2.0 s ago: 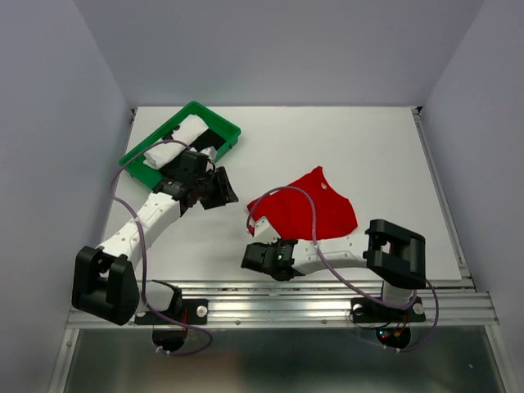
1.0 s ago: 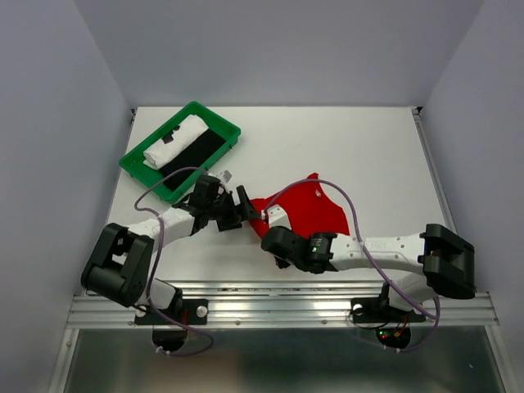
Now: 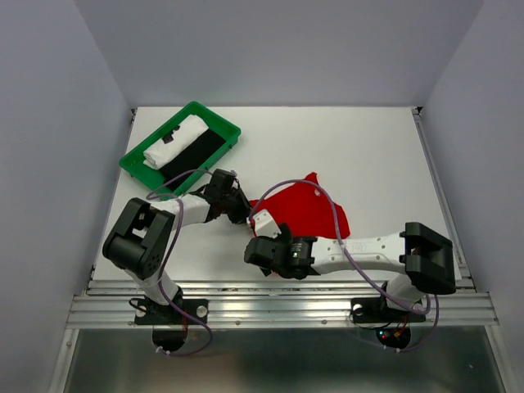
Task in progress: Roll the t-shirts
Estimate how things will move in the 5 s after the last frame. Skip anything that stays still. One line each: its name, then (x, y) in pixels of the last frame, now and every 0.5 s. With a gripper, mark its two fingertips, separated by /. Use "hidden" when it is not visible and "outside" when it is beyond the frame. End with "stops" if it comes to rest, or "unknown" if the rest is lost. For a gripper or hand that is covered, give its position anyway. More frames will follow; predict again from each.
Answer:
red t-shirt: (300, 214) (299, 215) (298, 216) (297, 216) (297, 215) (295, 220) stops
robot's left gripper: (259, 218)/(259, 218) (258, 219)/(258, 219) (257, 219)/(257, 219) (256, 219)/(256, 219) (255, 219)/(256, 218) (245, 208)/(256, 202) (241, 201)/(252, 196) (250, 210)/(258, 206) (263, 213)/(269, 211) (271, 211)/(276, 209) (273, 212)/(278, 210)
robot's right gripper: (266, 257)/(285, 245) (272, 260)/(288, 247) (270, 257)/(289, 244) (271, 261)/(285, 251) (280, 255)/(280, 255) (274, 261)/(274, 261) (277, 253)/(277, 253) (281, 257)/(281, 257) (283, 256)/(283, 256) (284, 254)/(287, 256) (295, 243)/(307, 246)

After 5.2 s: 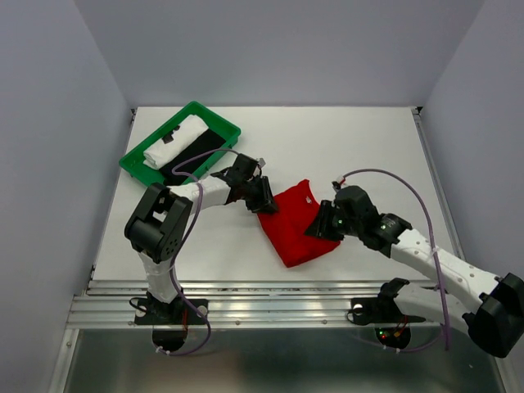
robot's left gripper: (274, 212)/(278, 210) (274, 212)/(278, 210) (274, 202)/(278, 201) (275, 200)/(275, 200) (276, 212)/(276, 212) (268, 188)/(268, 188) (242, 189)/(250, 186) (240, 217)/(259, 211) (256, 218)/(273, 211) (263, 223)/(278, 217) (272, 217)/(273, 217)
robot's right gripper: (302, 234)/(307, 235) (299, 250)/(299, 250) (305, 251)/(305, 251) (293, 235)/(293, 235) (295, 238)/(295, 238) (277, 241)/(292, 236) (283, 260)/(298, 251) (293, 253)/(294, 253) (292, 257)/(293, 256) (291, 256)/(292, 256) (280, 258)/(300, 248)

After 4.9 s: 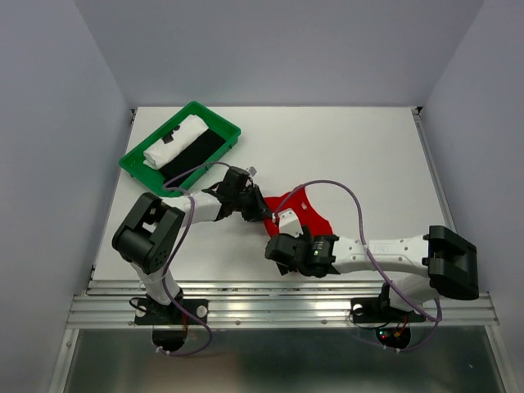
robot's left gripper: (273, 217)/(273, 217) (270, 218)/(272, 218) (269, 219)/(272, 217) (260, 207)/(273, 202) (261, 206)/(267, 204) (275, 214)/(276, 213) (290, 208)/(290, 208) (295, 209)/(295, 209) stops
robot's right gripper: (283, 259)/(302, 250) (274, 260)/(293, 248) (286, 256)/(286, 256) (283, 250)/(284, 249) (282, 252)/(283, 252) (290, 254)/(291, 255) (294, 254)/(294, 254) (298, 253)/(299, 253) (305, 250)/(306, 250) stops

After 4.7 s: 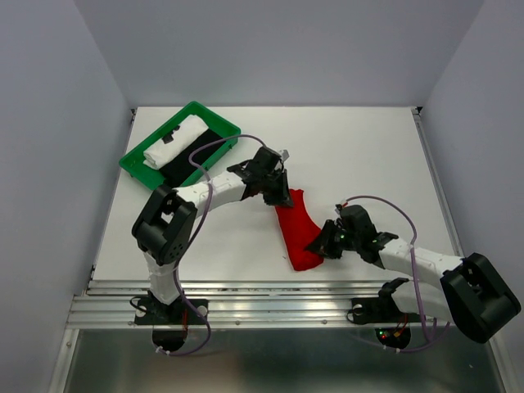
robot's left gripper: (293, 205)/(293, 205) (298, 205)/(298, 205) (300, 205)/(300, 205) (302, 204)/(302, 204) (293, 196)/(293, 196) (290, 194)/(290, 194) (274, 206)/(274, 206) (255, 217)/(255, 217) (242, 209)/(246, 208) (221, 162)/(237, 157) (225, 137)/(241, 133)
robot's right gripper: (306, 251)/(307, 251) (310, 250)/(312, 250) (320, 235)/(325, 236) (312, 255)/(312, 255) (317, 246)/(317, 246) (317, 244)/(317, 244) (316, 243)/(316, 243) (319, 222)/(325, 224) (326, 207)/(339, 210) (321, 214)/(338, 219) (318, 215)/(336, 221)

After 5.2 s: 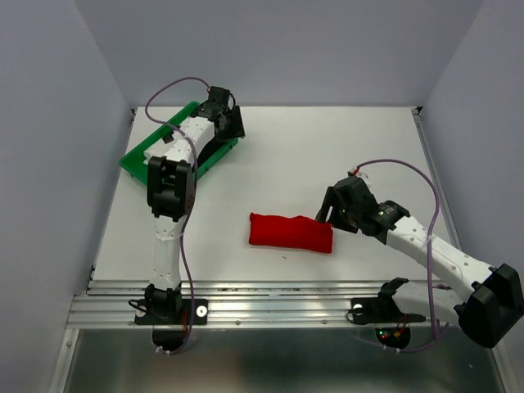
green plastic bin: (180, 151) (192, 149) (194, 150) (207, 165) (210, 168) stops
rolled white t-shirt: (175, 142) (187, 139) (190, 140) (204, 152) (207, 155) stops
rolled black t-shirt: (192, 159) (203, 158) (206, 159) (215, 174) (217, 177) stops
robot's left gripper: (228, 141)/(243, 138) (241, 146)/(254, 143) (243, 147)/(256, 144) (252, 173)/(265, 171) (260, 158)/(274, 157) (246, 202)/(260, 197) (244, 230)/(260, 225) (255, 236)/(266, 233) (267, 236)/(267, 236) (262, 233)/(262, 233) (255, 231)/(255, 231)
robot's right gripper: (318, 216)/(336, 222) (318, 217)/(336, 223) (317, 217)/(336, 223) (317, 217)/(336, 223) (318, 223)/(337, 229) (314, 230)/(333, 237) (312, 232)/(331, 237) (312, 232)/(331, 237) (312, 233)/(331, 238) (314, 231)/(335, 237) (314, 235)/(333, 242)

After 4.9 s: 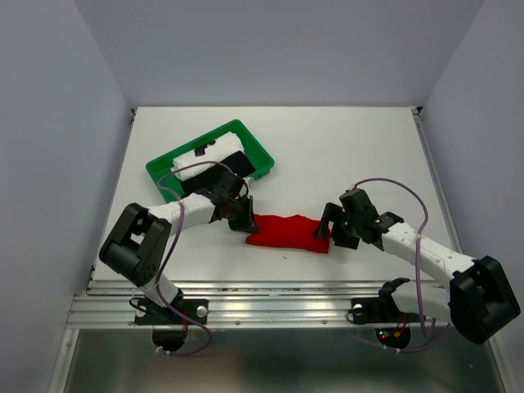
red t-shirt: (288, 233) (287, 232) (286, 229) (285, 204) (255, 166) (226, 141) (214, 141) (211, 145) (210, 149) (205, 150) (204, 150)
robot's left gripper: (256, 231)/(256, 231) (255, 231)/(255, 231) (255, 230)/(255, 230) (253, 208)/(253, 208) (221, 164)/(221, 164) (192, 152)/(192, 152) (184, 154)/(184, 154) (182, 161)/(182, 161) (182, 167)/(182, 167) (178, 170)/(181, 167) (170, 161)/(175, 158)
robot's right gripper: (314, 235)/(334, 242) (314, 236)/(327, 242) (318, 234)/(318, 234) (317, 206)/(318, 206) (290, 152)/(291, 152) (251, 133)/(252, 133) (240, 132)/(241, 132) (236, 137)/(237, 137) (235, 139)/(236, 139) (231, 135)/(242, 133) (233, 126)/(246, 124)

